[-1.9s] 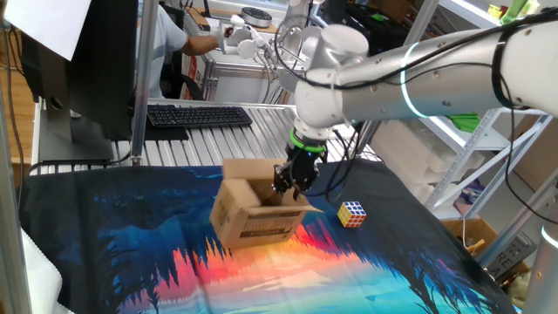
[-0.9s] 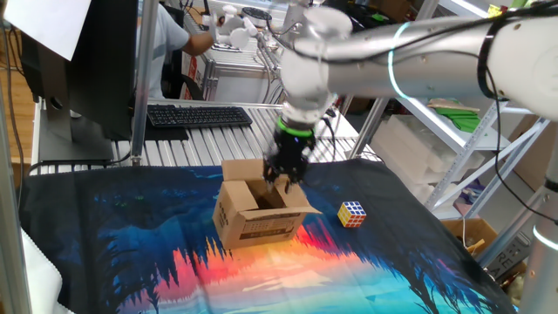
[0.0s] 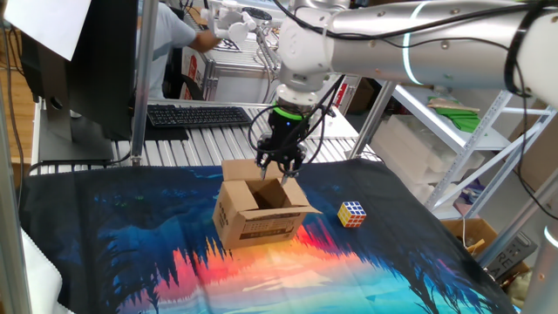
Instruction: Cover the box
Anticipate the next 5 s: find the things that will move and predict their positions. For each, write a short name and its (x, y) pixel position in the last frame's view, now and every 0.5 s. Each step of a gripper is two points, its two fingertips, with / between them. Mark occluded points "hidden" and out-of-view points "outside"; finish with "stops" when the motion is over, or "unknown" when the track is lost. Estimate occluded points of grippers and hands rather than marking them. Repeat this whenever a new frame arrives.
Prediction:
gripper: (264, 178)/(281, 184) (268, 176)/(280, 184) (276, 170)/(289, 182) (277, 169)/(289, 181) (276, 169)/(291, 181) (276, 160)/(289, 174) (273, 153)/(280, 165) (265, 149)/(268, 158) (259, 148)/(264, 157) (254, 151)/(258, 160) (249, 154)/(254, 164)

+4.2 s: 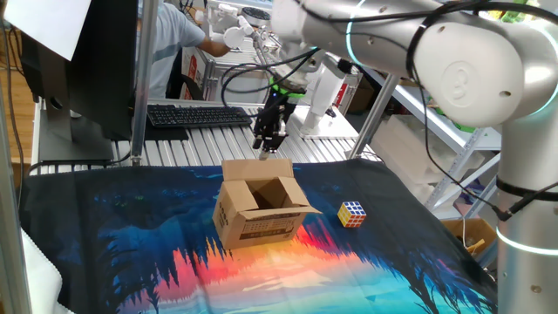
gripper: (256, 149)/(261, 158) (251, 154)/(255, 164) (248, 155)/(254, 168) (251, 163)/(256, 174) (254, 165)/(258, 172) (258, 169)/(261, 174) (262, 178)/(265, 182) (262, 172)/(268, 180) (268, 169)/(275, 177) (269, 175)/(276, 184) (270, 179)/(277, 188)

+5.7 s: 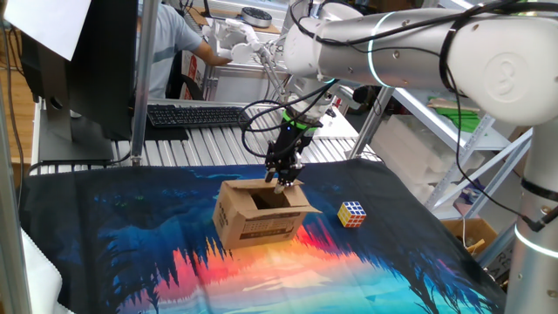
gripper: (269, 181)/(276, 191) (267, 186)/(274, 196) (266, 184)/(272, 194) (265, 185)/(273, 197) (264, 183)/(274, 199) (267, 181)/(277, 196) (271, 177)/(282, 191) (268, 179)/(279, 193) (261, 186)/(271, 201) (269, 179)/(280, 194) (276, 174)/(288, 188)

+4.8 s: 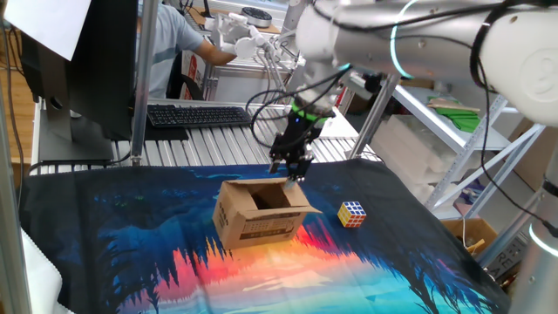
gripper: (274, 173)/(286, 187) (279, 180)/(291, 195) (283, 190)/(296, 206) (283, 192)/(296, 208) (280, 200)/(292, 217) (276, 205)/(284, 218) (275, 203)/(283, 215) (274, 202)/(279, 210) stops

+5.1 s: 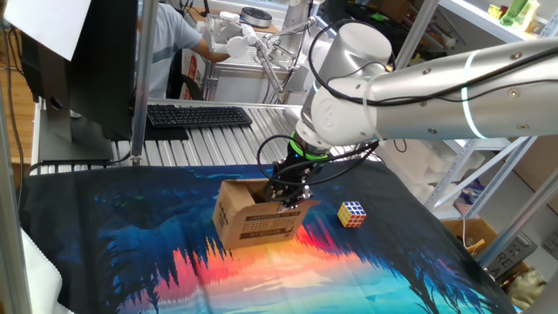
gripper: (274, 202)/(279, 210) (271, 191)/(275, 198) (262, 175)/(269, 185) (262, 175)/(269, 185) (264, 178)/(270, 189) (259, 184)/(266, 195) (256, 186)/(262, 197) stops

